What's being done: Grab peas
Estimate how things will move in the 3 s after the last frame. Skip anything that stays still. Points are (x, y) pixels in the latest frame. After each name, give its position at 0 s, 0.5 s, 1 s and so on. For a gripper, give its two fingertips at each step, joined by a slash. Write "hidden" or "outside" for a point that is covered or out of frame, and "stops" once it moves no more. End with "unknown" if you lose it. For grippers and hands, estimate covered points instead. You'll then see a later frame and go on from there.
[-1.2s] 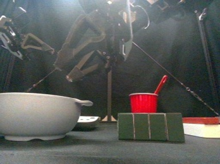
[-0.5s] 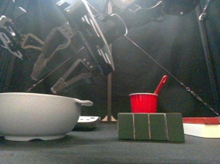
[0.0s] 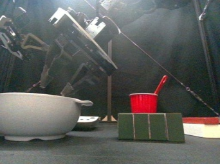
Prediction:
white bowl with handle: (39, 116) (39, 116) (39, 116) (41, 116) (44, 116) stops
right gripper: (43, 87)/(63, 96) (34, 93)/(56, 101) (27, 101)/(51, 107) (24, 110)/(48, 114) (25, 114)/(46, 118) (29, 115)/(42, 118) (32, 115)/(39, 118)

